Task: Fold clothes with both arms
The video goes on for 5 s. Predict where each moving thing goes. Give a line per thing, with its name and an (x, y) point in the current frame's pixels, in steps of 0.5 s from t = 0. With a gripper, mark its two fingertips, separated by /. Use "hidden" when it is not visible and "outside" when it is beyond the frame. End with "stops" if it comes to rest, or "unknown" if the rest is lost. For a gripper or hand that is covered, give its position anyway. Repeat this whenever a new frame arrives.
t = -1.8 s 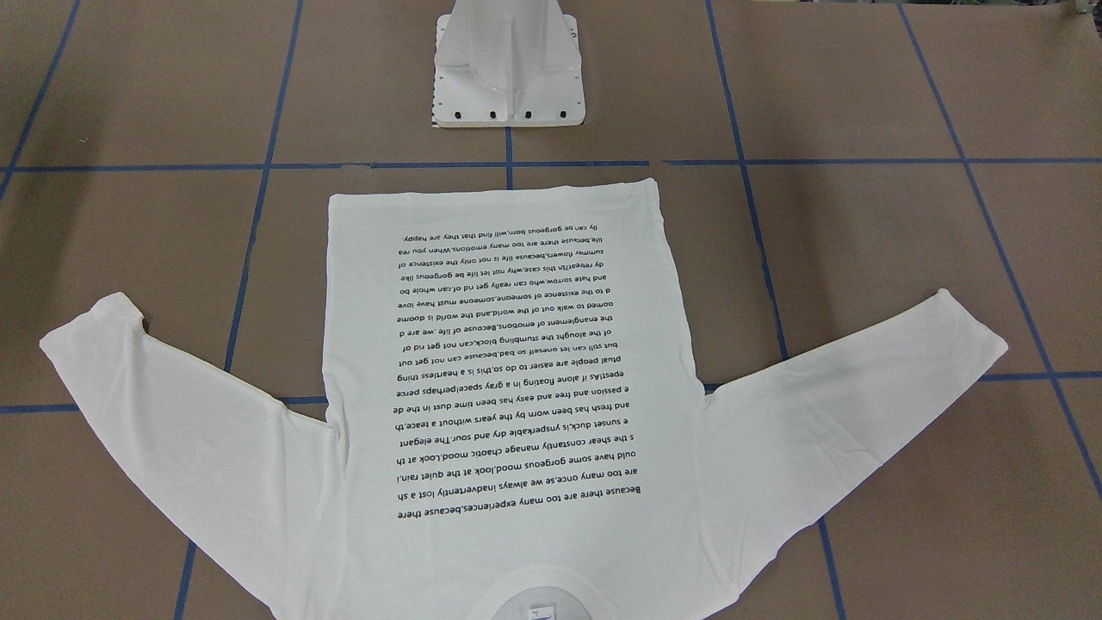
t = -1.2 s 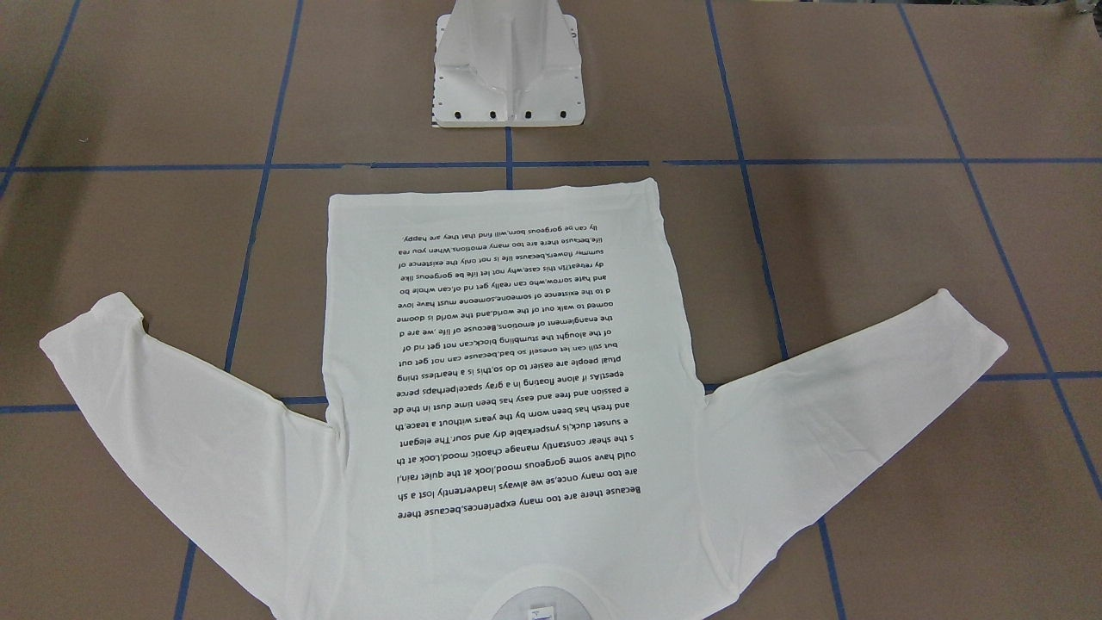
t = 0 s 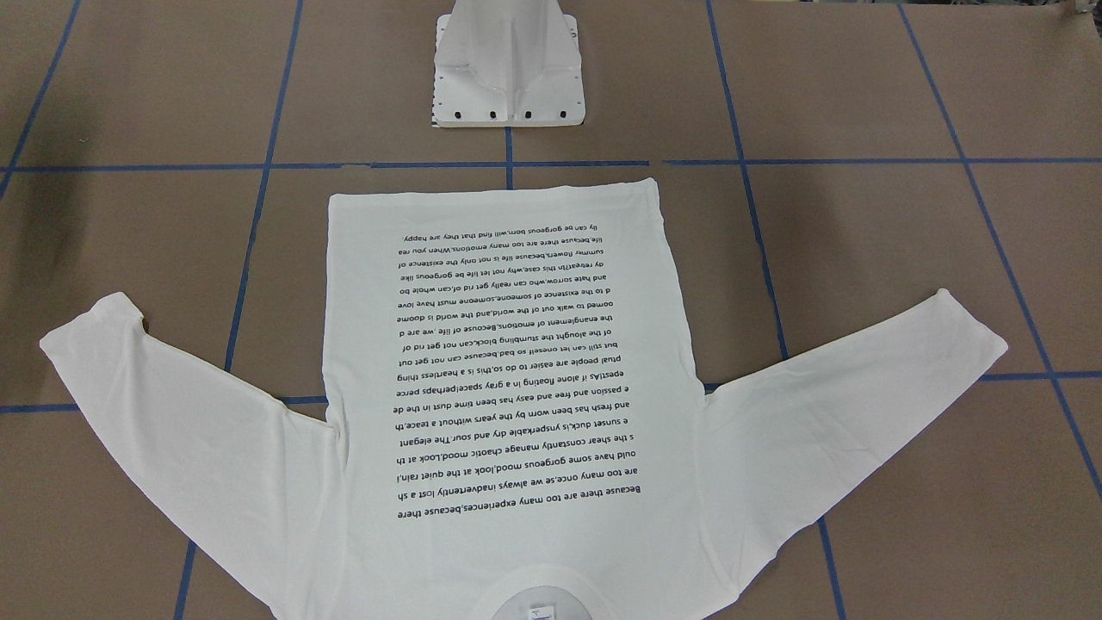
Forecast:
white long-sleeved shirt with black text: (520, 419) (520, 419) (520, 419) (520, 419) (520, 419) (520, 419) (520, 419) (520, 419) (532, 419) (544, 420) (550, 420)
robot's right gripper: outside (40, 318)/outside (85, 324)/(24, 323) (94, 325)/(34, 325) (94, 329)/(45, 328) (85, 330)/(60, 330) (77, 334)/(74, 334) (75, 323)/(72, 323) (176, 321)/(172, 323) (353, 348)/(349, 350) (499, 320)/(494, 322)

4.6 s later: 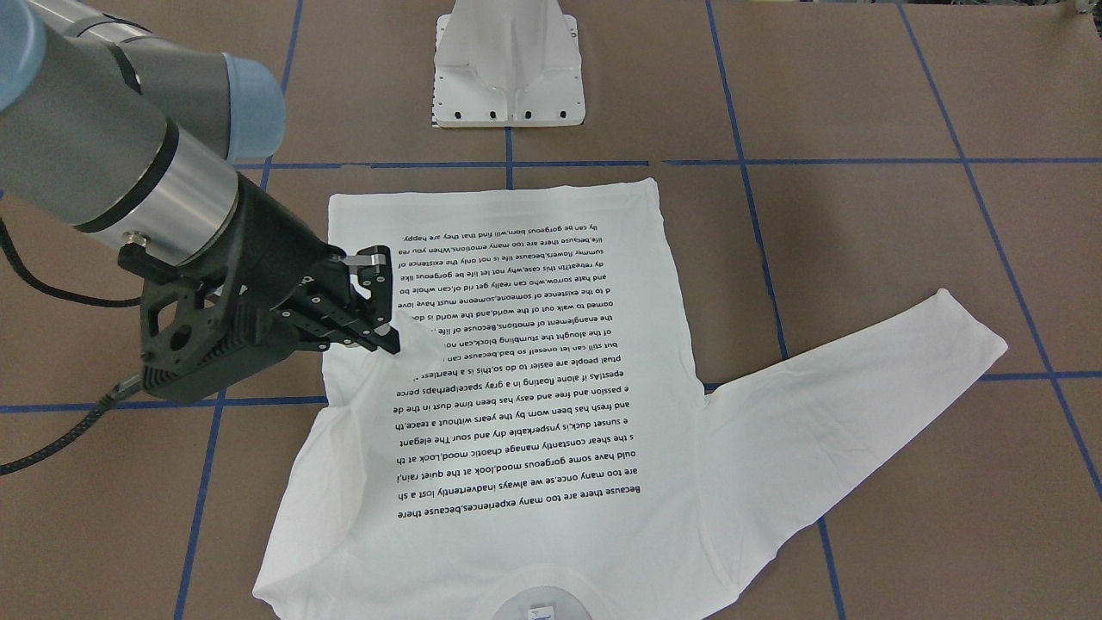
robot's left gripper: outside outside outside outside outside outside outside (1078, 306)/(1022, 305) (1020, 300)/(968, 305) (1004, 304)/(949, 307) (1008, 309)/(954, 312)
robot's right gripper: (393, 346)/(389, 348) (524, 317)/(520, 320) (573, 356)/(569, 358) (613, 383)/(609, 384) (644, 377)/(639, 380) (695, 350)/(642, 376) (672, 343)/(603, 365) (541, 343)/(465, 355) (328, 344)/(245, 358) (214, 329)/(129, 345) (197, 318)/(113, 333)

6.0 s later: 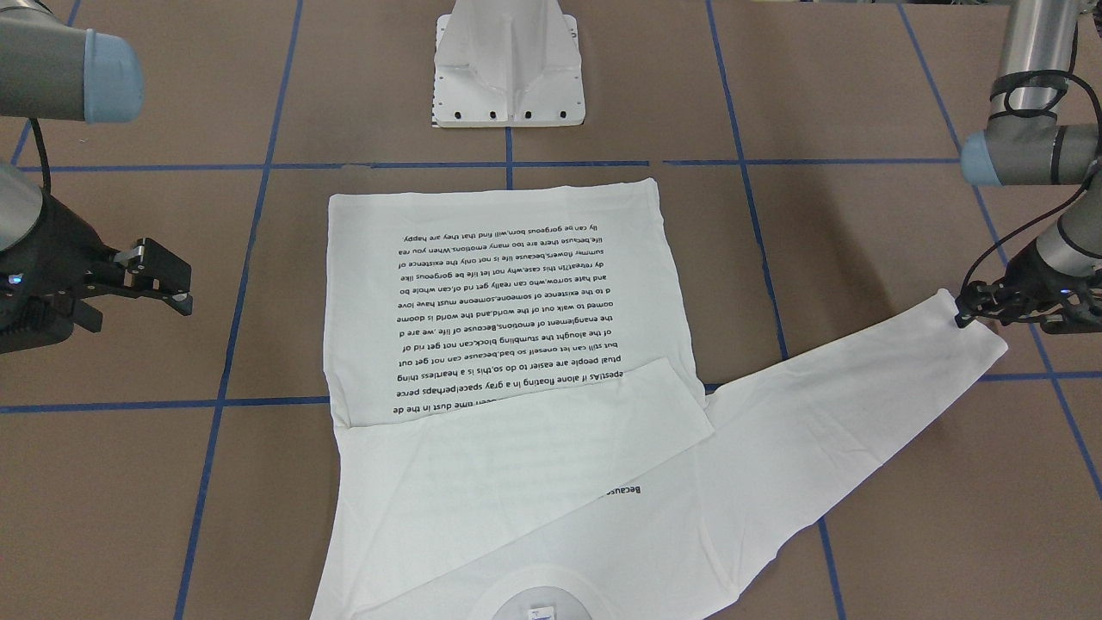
white long-sleeved shirt with black text: (558, 419) (558, 419) (559, 418) (560, 417) (558, 417) (556, 418) (551, 419) (538, 419) (532, 417) (526, 415) (522, 413)
robot's left gripper: (1002, 321)/(956, 323) (992, 326)/(959, 327) (988, 329)/(961, 330) (976, 331)/(969, 331) (967, 332)/(966, 332) (944, 364)/(943, 364) (892, 395)/(891, 395) (734, 376)/(732, 376) (547, 334)/(545, 334) (494, 302)/(492, 302) (451, 280)/(450, 280)
robot's right gripper: (188, 308)/(104, 324) (187, 307)/(104, 323) (187, 307)/(103, 323) (185, 307)/(101, 323) (168, 309)/(84, 323) (117, 309)/(33, 319) (56, 286)/outside (28, 259)/outside (22, 261)/outside (23, 264)/outside (24, 271)/outside

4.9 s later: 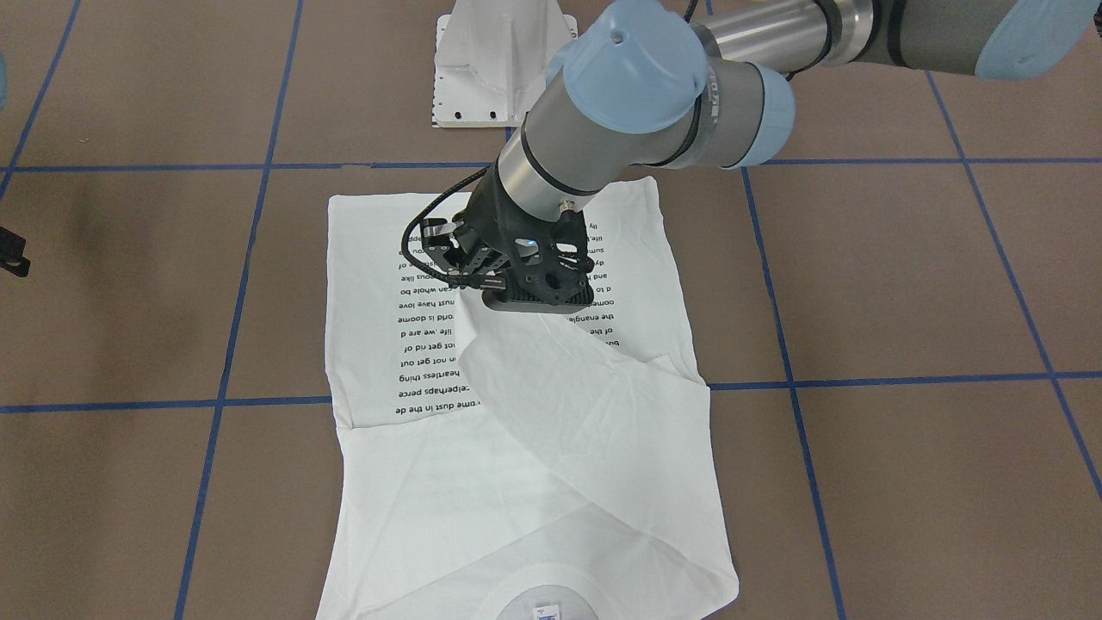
robot's left gripper: (456, 282)/(455, 282) (447, 309)/(445, 309) (414, 336)/(412, 336) (396, 319)/(394, 319) (388, 313)/(387, 313) (390, 330)/(389, 330) (374, 325)/(371, 324) (380, 315)/(331, 305) (435, 307)/(370, 295) (533, 285)/(470, 273) (631, 250)/(569, 239)
robot's right gripper: (24, 270)/outside (24, 274)/outside (25, 280)/outside (26, 287)/outside (26, 288)/outside (28, 294)/outside (30, 299)/outside (38, 301)/outside (99, 303)/(28, 308) (211, 264)/(146, 269) (308, 227)/(248, 230)

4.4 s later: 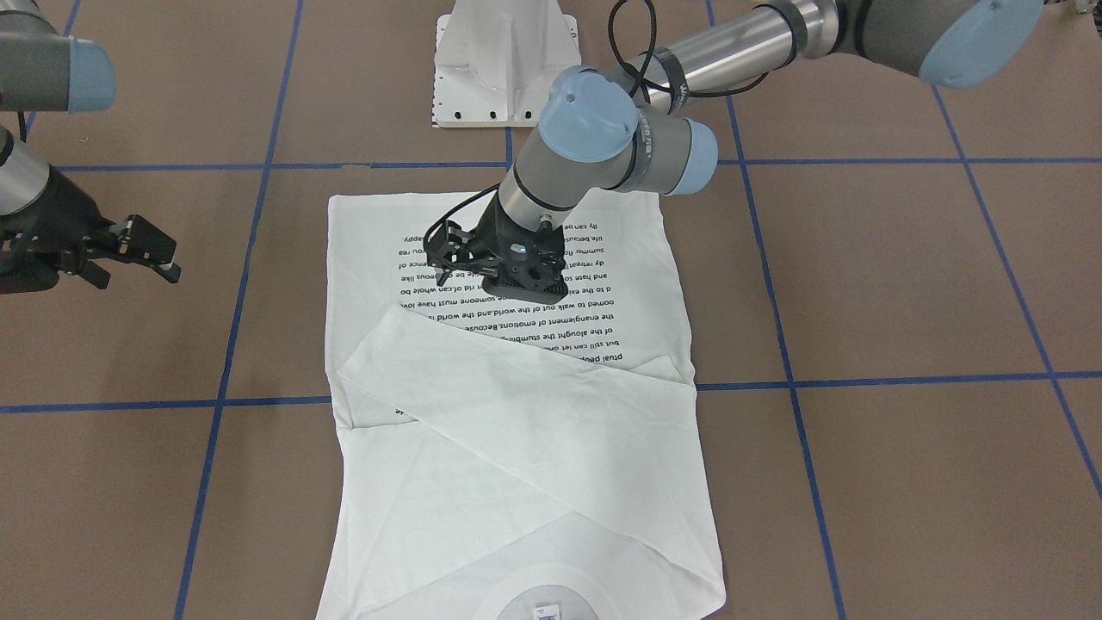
robot's left gripper: (503, 294)/(440, 282) (603, 259)/(541, 248) (678, 232)/(618, 221) (687, 225)/(626, 213) (687, 225)/(627, 213) (687, 224)/(627, 213) (687, 224)/(627, 213) (689, 225)/(629, 214) (690, 226)/(631, 215) (709, 227)/(652, 221) (688, 199)/(637, 200)
robot's right gripper: (175, 278)/(109, 284) (286, 237)/(225, 240) (335, 209)/(277, 213) (354, 201)/(300, 206) (366, 201)/(318, 205) (362, 202)/(315, 206) (357, 205)/(316, 207) (350, 206)/(325, 207) (346, 201)/(344, 201) (353, 195)/(351, 195) (354, 195)/(352, 195)

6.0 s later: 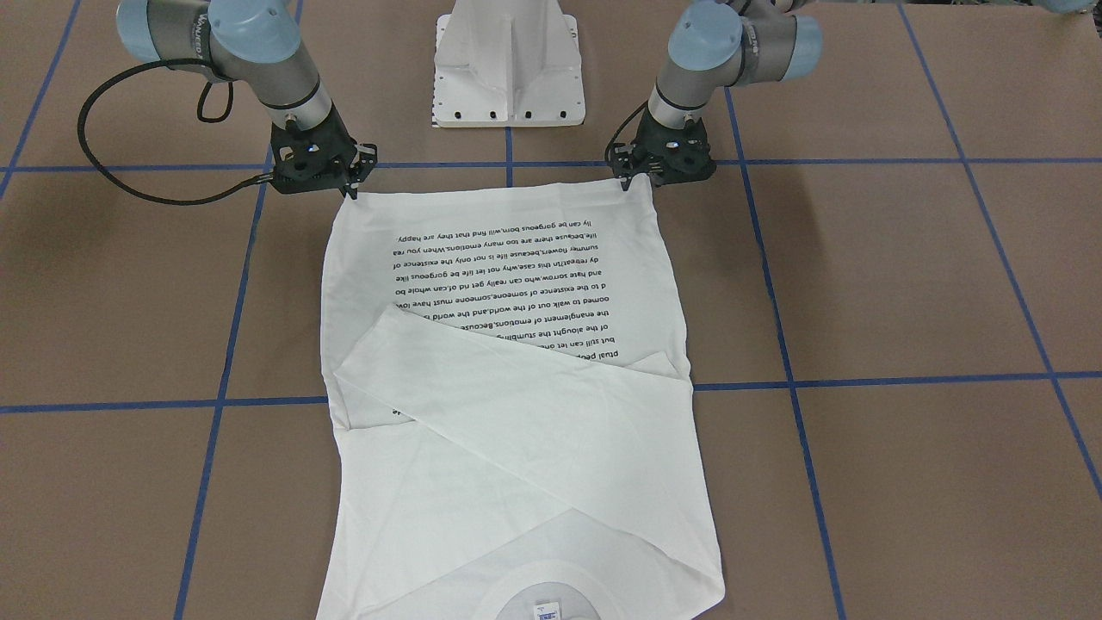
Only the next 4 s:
white long-sleeved shirt with black text: (517, 410) (517, 410) (516, 404) (515, 390) (513, 375) (508, 318) (505, 278) (507, 286) (509, 313)
robot's left gripper: (655, 184)/(622, 188) (652, 186)/(625, 189) (637, 185)/(635, 186) (634, 161)/(633, 161) (642, 136)/(640, 136) (638, 79)/(636, 79) (638, 31)/(637, 31) (650, 51)/(649, 51) (670, 115)/(668, 115)
robot's right gripper: (353, 196)/(351, 196) (351, 198)/(349, 198) (349, 200)/(346, 200) (347, 199)/(345, 199) (324, 156)/(321, 157) (317, 93)/(315, 93) (313, 64)/(311, 65) (322, 120)/(320, 121) (312, 181)/(309, 182)

